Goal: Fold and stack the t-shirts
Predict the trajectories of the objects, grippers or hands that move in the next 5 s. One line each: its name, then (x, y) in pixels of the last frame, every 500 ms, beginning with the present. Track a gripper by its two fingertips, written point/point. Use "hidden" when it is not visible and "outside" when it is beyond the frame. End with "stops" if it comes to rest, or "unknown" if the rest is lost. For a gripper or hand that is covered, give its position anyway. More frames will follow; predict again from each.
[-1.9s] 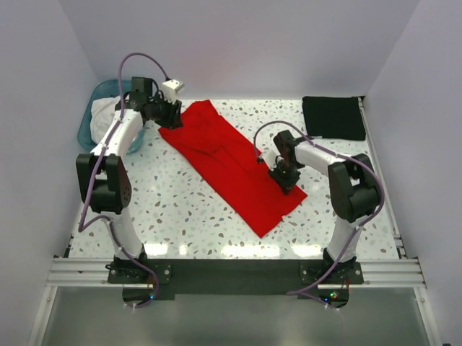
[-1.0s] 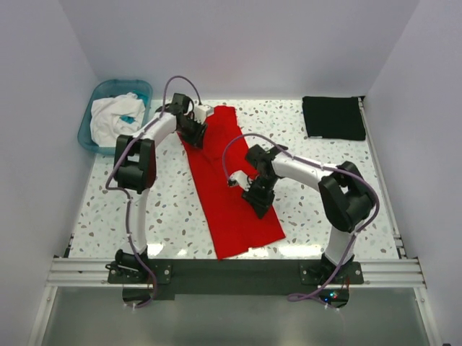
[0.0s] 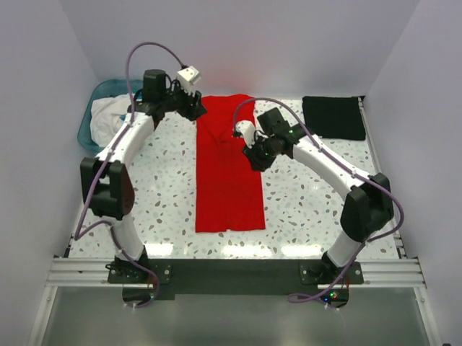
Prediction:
robot's left gripper: (197, 103)/(207, 111) (202, 143)/(206, 144) (202, 153)/(206, 153) (202, 153)/(206, 153) (201, 153)/(206, 153) (201, 153)/(205, 153) (201, 153)/(205, 153) (201, 153)/(205, 153) (199, 149)/(207, 149) (190, 176)/(191, 194) (205, 228)/(198, 243)
robot's right gripper: (253, 169)/(255, 166) (222, 124)/(226, 121) (210, 131)/(215, 126) (209, 136)/(215, 131) (212, 136)/(215, 133) (216, 136)/(216, 136) (223, 136)/(225, 134) (225, 135)/(225, 135) (225, 130)/(236, 120) (265, 184)/(270, 163) (266, 234)/(263, 219)

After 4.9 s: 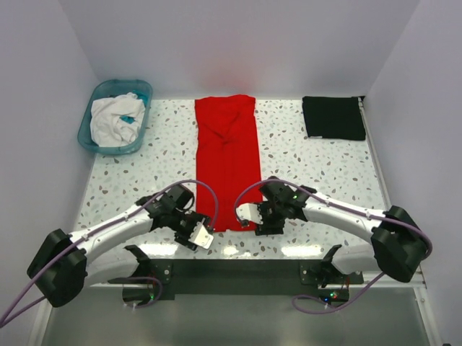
red t-shirt: (228, 164) (228, 164) (229, 163) (231, 164) (231, 159) (231, 154) (232, 153) (232, 153) (232, 153) (232, 150) (232, 147)
robot's left gripper: (205, 229)/(198, 244) (205, 221)/(200, 235) (205, 227)/(205, 227) (202, 215)/(202, 215) (204, 170)/(204, 170) (207, 154)/(207, 154) (206, 144)/(205, 152) (183, 138)/(187, 149) (201, 187)/(199, 200) (200, 192)/(199, 196) (203, 174)/(203, 174)
robot's right gripper: (266, 233)/(263, 219) (262, 230)/(258, 216) (255, 221)/(255, 221) (261, 222)/(261, 222) (259, 177)/(259, 177) (258, 160)/(258, 160) (257, 158)/(258, 150) (270, 148)/(273, 139) (256, 199)/(257, 191) (258, 195)/(258, 194) (260, 179)/(260, 179)

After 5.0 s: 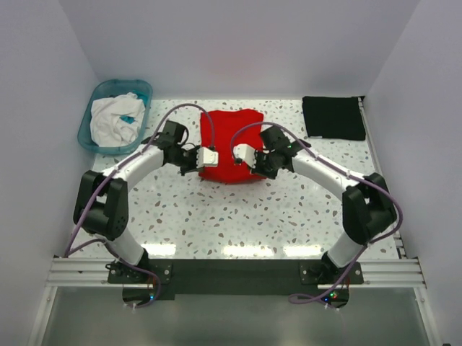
red t-shirt: (232, 146) (233, 156) (235, 188) (235, 179) (237, 171) (236, 187) (232, 211) (232, 220) (232, 221) (232, 220) (234, 217)
robot's left gripper: (203, 171)/(203, 171) (200, 190)/(200, 190) (198, 192)/(198, 192) (203, 157)/(203, 157) (206, 153)/(206, 153) (209, 180)/(209, 180) (200, 195)/(198, 206) (230, 196)/(227, 208) (232, 206)/(231, 210) (233, 206)/(233, 206) (240, 193)/(240, 193)
robot's right gripper: (260, 175)/(260, 175) (269, 188)/(269, 188) (269, 185)/(269, 185) (267, 159)/(267, 159) (265, 155)/(265, 155) (262, 169)/(262, 169) (260, 200)/(261, 194) (241, 188)/(242, 188) (235, 191)/(236, 191) (236, 195)/(237, 195) (235, 196)/(236, 196)

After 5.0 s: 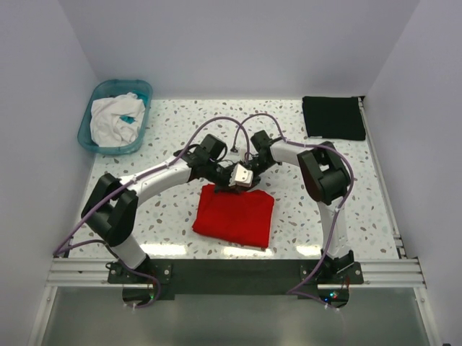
red t-shirt: (234, 216) (235, 211) (235, 210) (235, 210) (235, 210) (235, 210) (235, 209) (237, 196) (235, 182) (231, 178) (227, 181)
robot's left gripper: (240, 193)/(240, 193) (240, 181)/(240, 181) (236, 175)/(235, 184) (211, 149)/(212, 161) (204, 173)/(205, 178) (211, 179)/(213, 184) (212, 181)/(212, 181) (206, 166)/(206, 166) (204, 159)/(204, 159) (198, 153)/(198, 153) (191, 168)/(191, 168)
robot's right gripper: (235, 196)/(236, 196) (234, 198)/(235, 198) (235, 196)/(236, 196) (249, 166)/(252, 164) (264, 194)/(268, 191) (264, 194)/(268, 192) (269, 191)/(269, 191) (276, 178)/(276, 178) (269, 156)/(269, 156) (264, 156)/(264, 156) (260, 151)/(266, 147)

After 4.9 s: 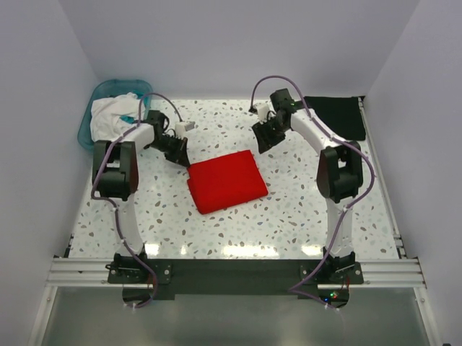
red t-shirt: (227, 181) (230, 179) (235, 176) (237, 175) stops
robot's left gripper: (190, 167)/(190, 167) (193, 162)/(193, 162) (193, 163)/(195, 163) (196, 182)/(201, 175) (196, 179)/(201, 167) (201, 181)/(206, 169) (201, 183)/(206, 170) (201, 182)/(206, 170) (201, 180)/(206, 168) (201, 179)/(206, 167) (198, 164)/(205, 153)
robot's right gripper: (260, 152)/(266, 148) (243, 179)/(246, 177) (265, 170)/(269, 167) (226, 174)/(231, 168) (215, 188)/(224, 178) (211, 195)/(219, 184) (214, 201)/(222, 191) (213, 197)/(218, 190) (217, 195)/(217, 195) (220, 200)/(220, 200) (206, 203)/(217, 189)

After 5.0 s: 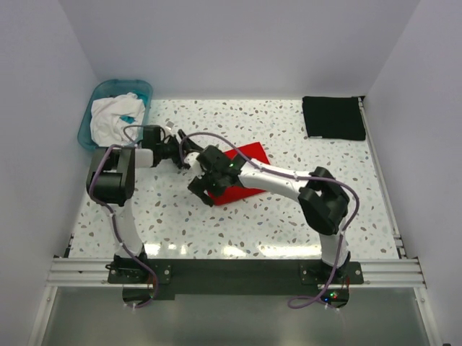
red t-shirt: (239, 174) (239, 174) (240, 176) (242, 181) (244, 182) (250, 184) (249, 181) (247, 172) stops
robot's left gripper: (197, 161)/(204, 151) (192, 136)/(198, 133) (217, 185)/(219, 184) (208, 175)/(209, 175) (215, 209)/(217, 208) (218, 157)/(220, 158) (232, 163)/(234, 162) (214, 125)/(224, 136) (258, 183)/(259, 200) (270, 194)/(269, 207) (279, 190)/(279, 192)
robot's right gripper: (205, 202)/(216, 186) (251, 149)/(259, 144) (257, 189)/(260, 187) (254, 197)/(259, 196) (250, 207)/(254, 208) (256, 166)/(260, 166) (267, 167)/(271, 170) (269, 144)/(282, 144) (287, 176)/(305, 178) (286, 180)/(303, 189) (281, 182)/(296, 193)

